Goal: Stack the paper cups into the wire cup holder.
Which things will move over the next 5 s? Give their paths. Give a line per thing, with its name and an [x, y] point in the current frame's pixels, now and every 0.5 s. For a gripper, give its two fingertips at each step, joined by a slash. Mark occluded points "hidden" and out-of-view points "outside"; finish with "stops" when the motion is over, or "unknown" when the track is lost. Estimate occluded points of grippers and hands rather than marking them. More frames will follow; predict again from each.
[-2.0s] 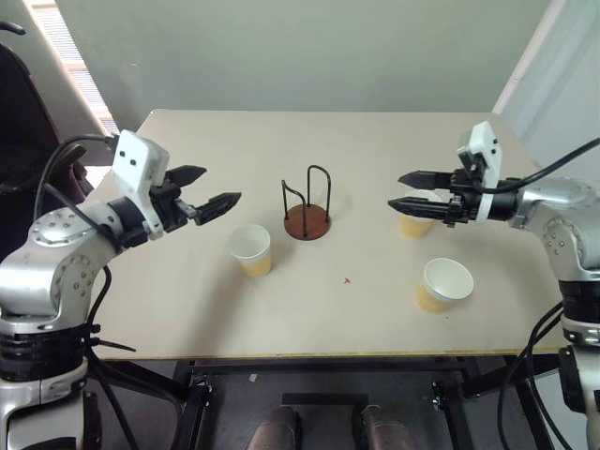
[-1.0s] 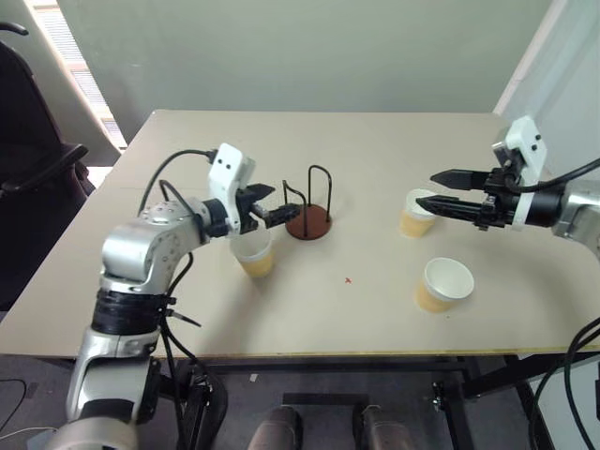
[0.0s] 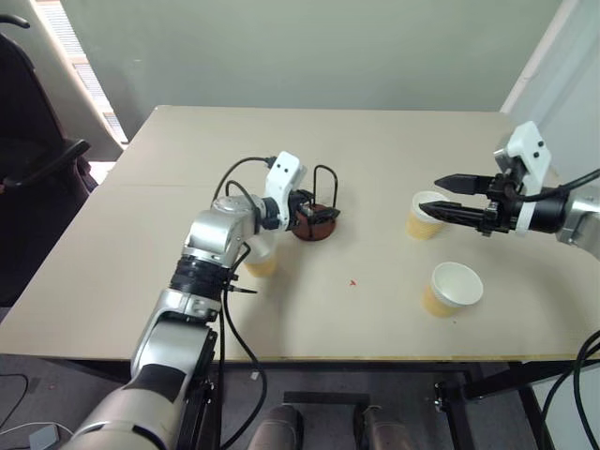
wire cup holder with wooden base: [313, 207] [327, 216] [354, 262] [362, 264] [367, 264] [367, 263] [365, 263] [363, 263] [361, 262] stops
yellow paper cup: [427, 215] [430, 216] [432, 217] [431, 216] [432, 216] [430, 216] [429, 215] [418, 209] [403, 200] [387, 190] [380, 210]
left gripper: [314, 196]/[340, 212] [332, 202]/[337, 207] [357, 251]/[361, 257] [354, 252]/[356, 270] [343, 245]/[342, 280] [331, 212]/[337, 252] [294, 192]/[307, 232] [289, 192]/[302, 232] [291, 196]/[303, 236] [292, 200]/[304, 241] [296, 202]/[307, 242]
right gripper: [433, 183]/[418, 205] [434, 192]/[421, 217] [443, 209]/[435, 240] [440, 211]/[431, 241] [437, 209]/[428, 239] [437, 189]/[427, 217] [435, 195]/[424, 227] [426, 197]/[417, 226] [412, 198]/[405, 219] [397, 199]/[393, 212] [385, 217]/[382, 229]

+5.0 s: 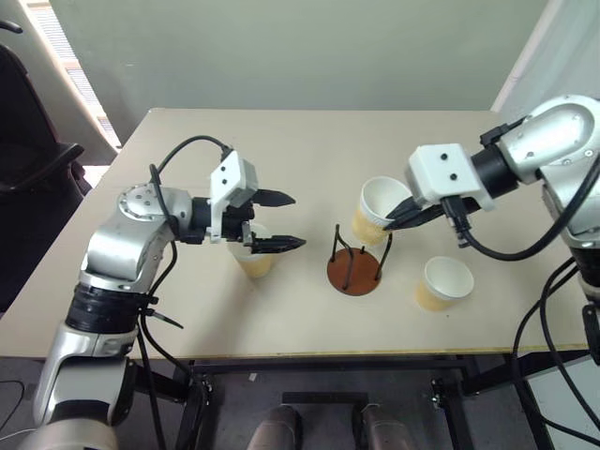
wire cup holder with wooden base: [358, 261] [358, 261] [358, 261] [357, 261] [357, 261] [357, 261] [358, 261] [362, 262] [366, 264] [372, 266] [376, 267]
yellow paper cup: [380, 210] [363, 251] [363, 251] [362, 251] [361, 251] [362, 251] [363, 251] [368, 254] [372, 256] [377, 258] [382, 261]
yellow paper cup: [250, 250] [250, 250] [250, 250] [249, 250] [249, 250] [252, 247] [304, 195] [353, 192] [369, 214] [377, 236] [383, 254]
yellow paper cup: [444, 283] [444, 283] [444, 283] [443, 283] [443, 283] [444, 284] [445, 284] [451, 286] [457, 289] [463, 292] [469, 295]
left gripper: [296, 202]/[307, 242] [298, 200]/[309, 241] [263, 227]/[269, 272] [260, 239]/[264, 271] [257, 251]/[261, 269] [258, 260]/[261, 265] [305, 210]/[311, 217] [352, 206]/[357, 214] [373, 213]/[371, 230] [389, 213]/[376, 246] [405, 198]/[385, 244]
right gripper: [385, 217]/[382, 229] [360, 212]/[372, 251] [373, 186]/[376, 227] [373, 189]/[375, 229] [374, 189]/[375, 229] [377, 189]/[377, 229] [388, 196]/[388, 235] [419, 201]/[416, 244] [430, 204]/[425, 247] [431, 209]/[425, 252] [435, 221]/[427, 263]

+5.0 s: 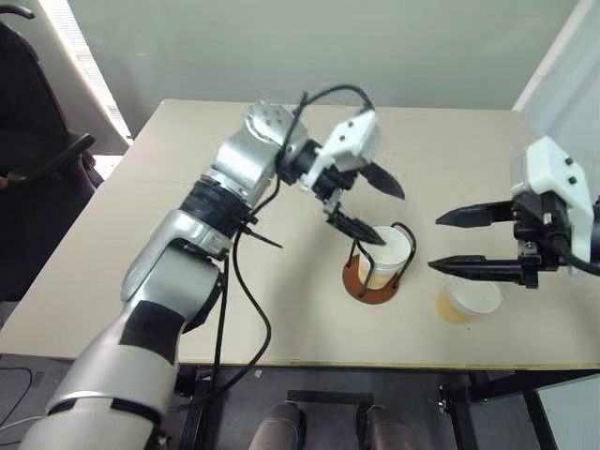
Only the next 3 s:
yellow paper cup: [469, 295] [468, 295] [464, 292] [461, 282] [443, 248] [407, 241] [380, 240]
left gripper: [405, 198]/[385, 244] [346, 185]/[338, 229] [314, 199]/[309, 242] stops
right gripper: [435, 221]/[427, 263] [457, 271]/[451, 320] [453, 287]/[451, 336] [456, 289]/[451, 306] [444, 259]/[436, 269] [410, 252]/[404, 264] [377, 249]/[380, 266]

